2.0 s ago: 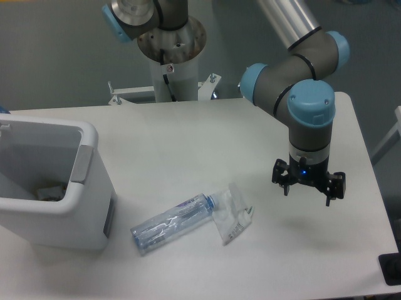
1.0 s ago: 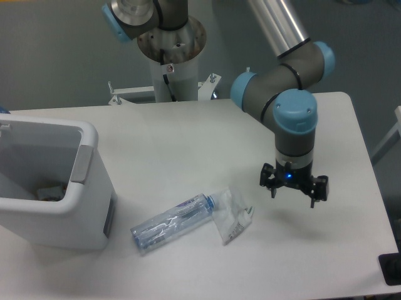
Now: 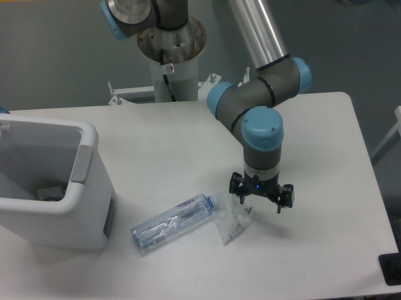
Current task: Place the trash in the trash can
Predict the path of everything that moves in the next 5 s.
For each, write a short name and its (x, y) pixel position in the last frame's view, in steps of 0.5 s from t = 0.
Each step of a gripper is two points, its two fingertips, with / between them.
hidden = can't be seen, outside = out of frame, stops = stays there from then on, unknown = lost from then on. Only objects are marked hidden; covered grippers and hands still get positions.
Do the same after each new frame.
crumpled clear plastic wrapper: (232, 214) (232, 214) (233, 215) (235, 216) (238, 219) (249, 232) (238, 252) (177, 247) (91, 209) (45, 185) (37, 189)
gripper: (280, 209)/(246, 201) (263, 216)/(229, 211) (264, 216)/(231, 212) (247, 217)/(246, 216) (246, 217)/(246, 217) (263, 232)/(263, 232) (259, 259)/(259, 259) (200, 257)/(200, 257) (95, 211)/(95, 211) (55, 185)/(44, 181) (46, 177)/(3, 156)

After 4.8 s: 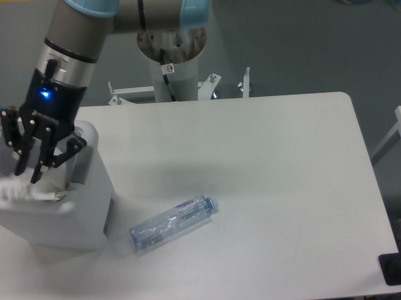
crumpled clear plastic wrapper: (33, 187) (42, 193) (49, 196) stops
clear plastic bottle: (172, 224) (172, 224) (172, 224) (172, 224) (172, 224) (172, 224) (172, 224) (172, 224) (172, 224) (176, 226) (182, 229)
gripper: (33, 180)/(17, 173) (55, 179)/(7, 156) (159, 206)/(111, 194) (212, 236)/(168, 227) (208, 239)/(169, 224) (210, 244)/(174, 227) (181, 251)/(152, 228) (154, 252)/(132, 226) (148, 248)/(127, 221) (152, 252)/(135, 230) (146, 243)/(138, 232)

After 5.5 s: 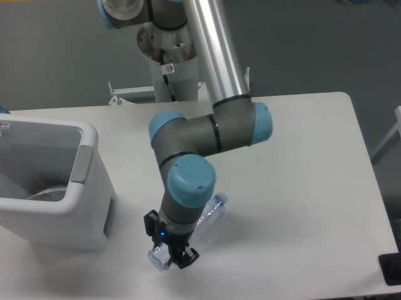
clear plastic bottle: (188, 232) (177, 236) (167, 235) (142, 217) (97, 190) (51, 168) (28, 159) (35, 165) (42, 171) stops
gripper: (171, 260)/(161, 249) (166, 266)/(153, 254) (160, 254)/(144, 240) (143, 242)/(128, 224) (84, 183)/(70, 161) outside outside outside (83, 181)/(57, 131) (224, 218)/(183, 187) (289, 220)/(248, 204)

